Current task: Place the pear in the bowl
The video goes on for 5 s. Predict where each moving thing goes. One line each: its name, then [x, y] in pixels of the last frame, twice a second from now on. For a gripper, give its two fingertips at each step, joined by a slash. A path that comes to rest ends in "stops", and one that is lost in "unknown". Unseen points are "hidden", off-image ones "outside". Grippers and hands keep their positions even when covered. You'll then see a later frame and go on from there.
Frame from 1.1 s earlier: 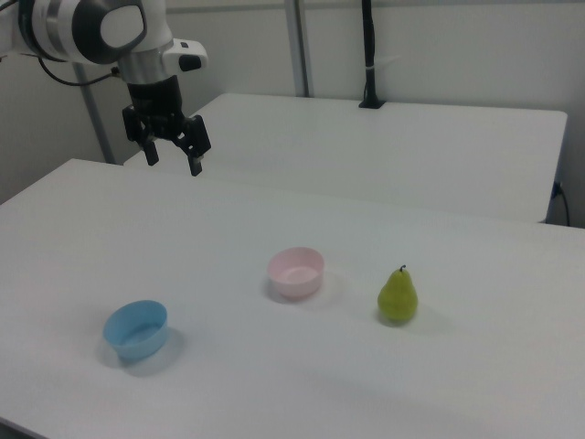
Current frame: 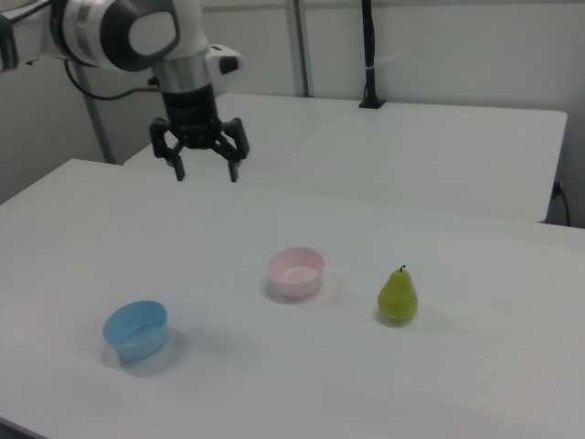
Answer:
green pear: [398, 297] [398, 297] [398, 297] [397, 297] [396, 296] [396, 295] [381, 261] [364, 224] [308, 175] [275, 174] [273, 207]
gripper: [235, 180]/[186, 180] [323, 195]/[273, 197] [395, 238]/[350, 231] [414, 277]/[373, 264] [413, 296]/[374, 283] [410, 303]/[382, 294] [413, 281]/[385, 273] [388, 235]/[359, 228] [323, 181]/[296, 175] [274, 179]/[248, 173] [288, 224]/[263, 219]

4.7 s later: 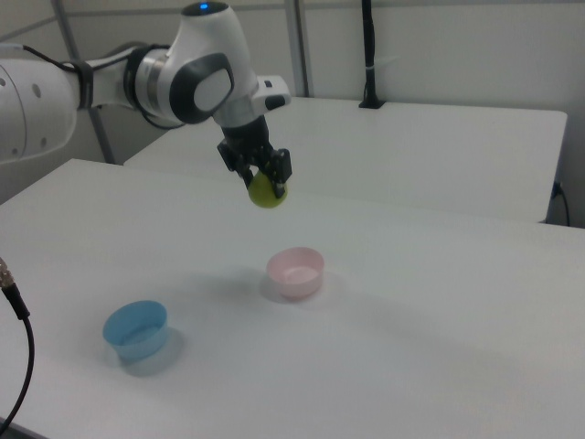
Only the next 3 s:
green pear: [267, 185] [279, 226] [286, 250] [289, 261] [292, 268] stops
gripper: [280, 195]/[254, 189] [293, 244]/[268, 240] [302, 260]/[277, 257] [309, 269]/[277, 264] [309, 245]/[273, 240] [257, 188]/[218, 184] [200, 172]/[160, 159]

